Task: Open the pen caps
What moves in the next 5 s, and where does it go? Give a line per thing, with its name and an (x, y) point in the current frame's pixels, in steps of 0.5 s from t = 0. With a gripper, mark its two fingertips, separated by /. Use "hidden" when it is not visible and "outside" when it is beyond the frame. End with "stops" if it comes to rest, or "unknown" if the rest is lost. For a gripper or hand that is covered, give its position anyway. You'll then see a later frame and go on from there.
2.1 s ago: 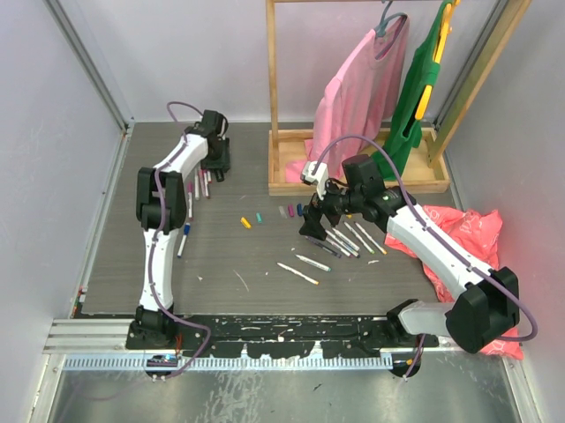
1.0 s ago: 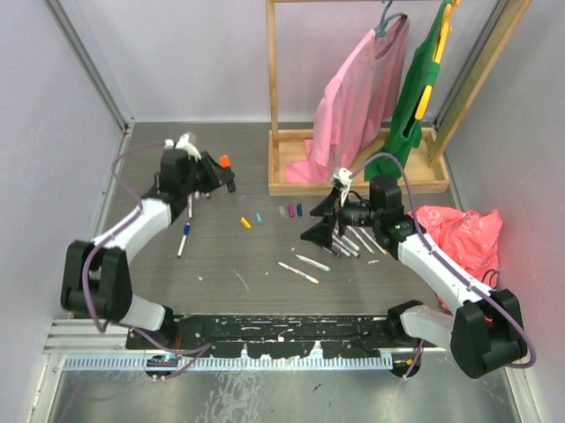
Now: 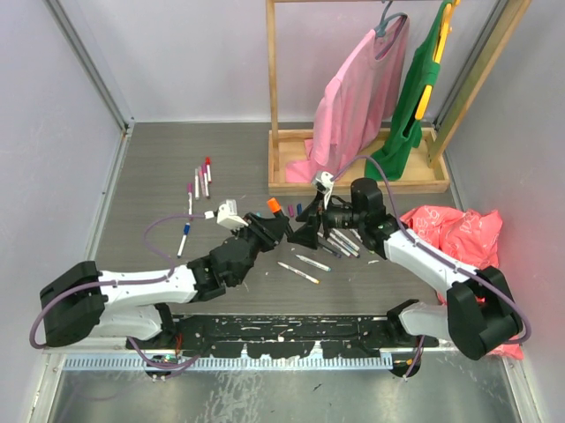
black highlighter with orange tip: (282, 221) (286, 222) (289, 223) (290, 224) (291, 226) (293, 228) (295, 231) (292, 235) (287, 240) (281, 269) (279, 273)
orange highlighter cap: (274, 205) (276, 208) (277, 210) (278, 211) hidden hidden hidden hidden (219, 151) (217, 200) (223, 228)
robot's left gripper: (280, 220)/(285, 217) (286, 222)/(292, 219) (272, 221)/(289, 213) (266, 199)/(276, 201) (285, 207)/(286, 212) (283, 208)/(284, 209) (288, 212)/(288, 214) (285, 207)/(285, 209) (220, 130)/(221, 132) (214, 201)/(216, 199) (225, 231)/(228, 228)
robot's right gripper: (288, 238)/(295, 219) (288, 233)/(291, 227) (291, 224)/(293, 221) (293, 232)/(293, 229) (293, 235)/(293, 232) (293, 234)/(293, 232) (293, 239)/(291, 229) (285, 235)/(285, 233) (282, 245)/(282, 242) (275, 279)/(277, 275) (276, 278)/(278, 275)

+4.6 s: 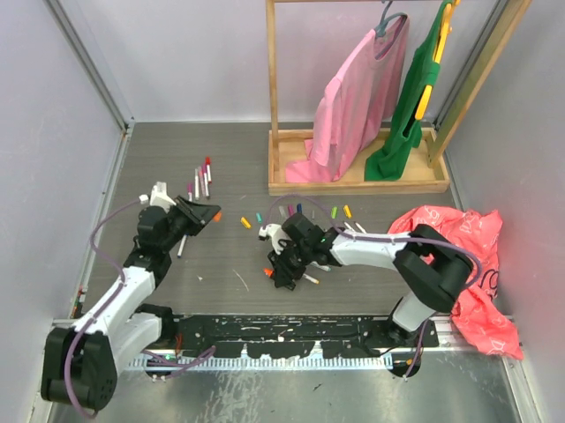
orange highlighter cap: (216, 215) (226, 233) (229, 234) stops
white pen with magenta end: (190, 203) (190, 203) hidden hidden hidden hidden (190, 203) (190, 203) (190, 203) (193, 201) (202, 198)
magenta pen cap: (189, 188) (189, 188) (189, 188) (189, 188) (189, 188) hidden hidden hidden hidden hidden (197, 179)
robot's left gripper: (216, 211)/(218, 208) (225, 231)/(228, 228) (228, 234)/(232, 229) (227, 236)/(234, 227) (220, 236)/(232, 222) (202, 220)/(226, 208) (183, 203)/(207, 200) (184, 207)/(194, 206) (189, 209)/(193, 209) (187, 210)/(189, 210) (204, 206)/(206, 206)
robot's right gripper: (277, 284)/(279, 281) (275, 277)/(278, 274) (273, 277)/(279, 271) (271, 277)/(281, 265) (270, 270)/(280, 256) (288, 251)/(292, 233) (296, 243)/(300, 225) stops

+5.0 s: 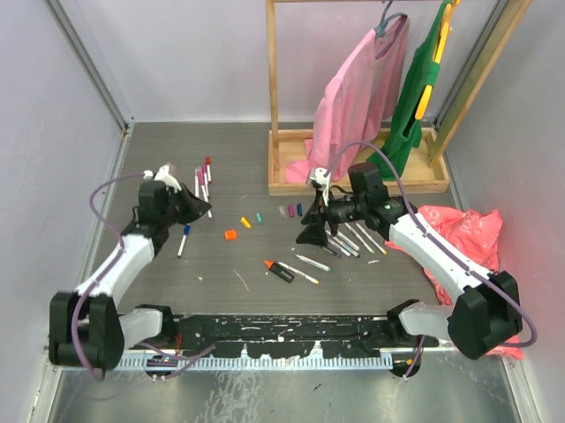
white pen with magenta end: (205, 197) (265, 211) (298, 230) (299, 228) (301, 226) (302, 226) (302, 228) (303, 231) (301, 229) (298, 228) (293, 232)
magenta pen cap: (200, 178) (263, 190) (298, 209) (298, 207) (298, 205) (298, 205) (297, 208) (297, 210) hidden hidden (243, 137)
robot's left gripper: (208, 207)/(210, 206) (271, 224)/(272, 225) (297, 236)/(298, 237) (300, 235)/(301, 235) (301, 233)/(304, 236) (268, 212)/(284, 224) (279, 198)/(287, 203) (297, 207)/(301, 210) (300, 209)/(301, 210) (264, 147)/(265, 147) (244, 143)/(246, 143)
robot's right gripper: (297, 240)/(301, 222) (297, 231)/(299, 216) (298, 227)/(300, 213) (297, 226)/(299, 216) (294, 226)/(294, 225) (295, 227)/(295, 225) (296, 235)/(296, 233) (296, 236)/(296, 234) (296, 236)/(296, 234) (291, 232)/(291, 230) (291, 235)/(292, 233)

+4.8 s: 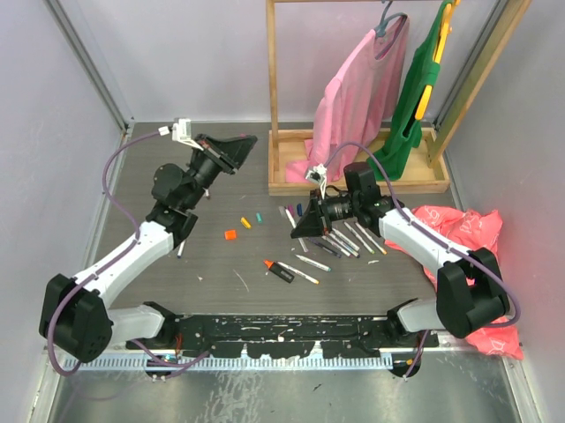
white pen with magenta end: (296, 230) (288, 238) (280, 245) (252, 271) stops
magenta pen cap: (243, 137) hidden hidden hidden (215, 239) (216, 239) (217, 239) stops
robot's left gripper: (252, 137)/(253, 137) (238, 167)/(240, 166) (223, 204)/(226, 203) (205, 236)/(208, 234) (210, 243)/(213, 241) (211, 241)/(217, 237) (211, 241)/(218, 237) (208, 236)/(218, 230) (190, 234)/(214, 224) (175, 239)/(198, 231) (179, 241)/(192, 236)
robot's right gripper: (291, 235)/(291, 233) (291, 234)/(292, 233) (278, 248)/(279, 247) (252, 278)/(254, 276) (252, 278)/(254, 277) (254, 275)/(257, 273) (250, 275)/(257, 271) (245, 275)/(258, 268) (239, 268)/(254, 258) (262, 249)/(265, 234) (275, 243)/(276, 228)

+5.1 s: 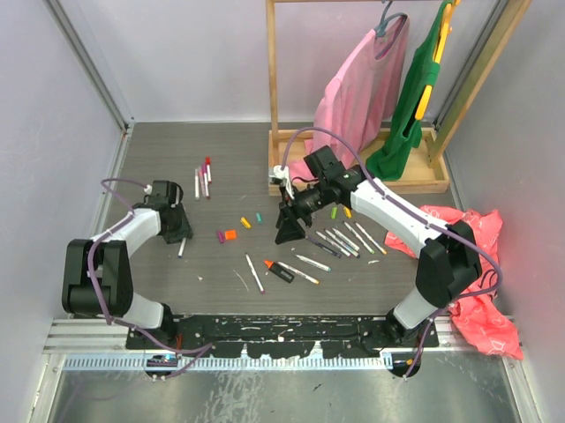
white pen with blue cap: (184, 240) (185, 240) (202, 233) (219, 226) (255, 221) (272, 225) stops
robot's left gripper: (181, 240)/(189, 237) (183, 239)/(189, 236) (187, 238)/(189, 237) (206, 221)/(208, 220) (254, 217)/(255, 217) (275, 223)/(277, 224) (274, 221)/(275, 221) stops
robot's right gripper: (276, 242)/(276, 227) (277, 240)/(277, 226) (278, 239)/(278, 225) (278, 244)/(278, 230) (277, 238)/(276, 221) (274, 238)/(273, 224) (270, 245)/(269, 237) stops

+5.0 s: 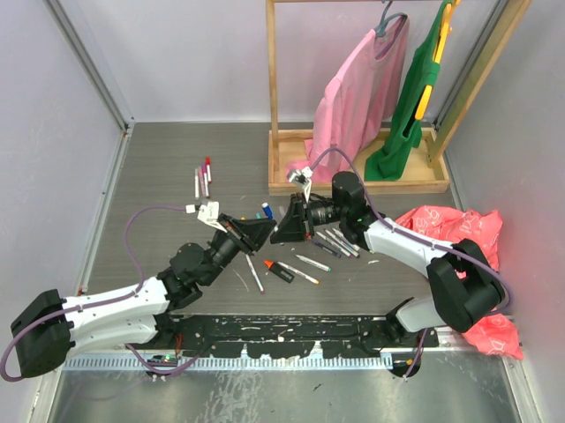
white pen with blue cap: (274, 224) (274, 223) (274, 224) (275, 224) (277, 224) (278, 225) (270, 216) (258, 207) (248, 204) (240, 199) (236, 191)
robot's left gripper: (271, 219)/(275, 220) (249, 205)/(261, 205) (263, 209)/(274, 207) (273, 209)/(275, 209) (276, 209)/(278, 209) (275, 211)/(277, 211) (268, 203)/(269, 203) (253, 187)/(254, 187) (242, 187)/(243, 187) (230, 184)/(232, 184) (227, 172)/(229, 172)
robot's right gripper: (270, 239)/(270, 238) (270, 238)/(270, 237) (271, 240)/(271, 238) (272, 241)/(272, 239) (273, 236)/(273, 232) (273, 232)/(273, 229) (268, 227)/(268, 225) (254, 213)/(255, 212) (244, 214)/(245, 212) (237, 212)/(238, 210) (235, 204)/(236, 203)

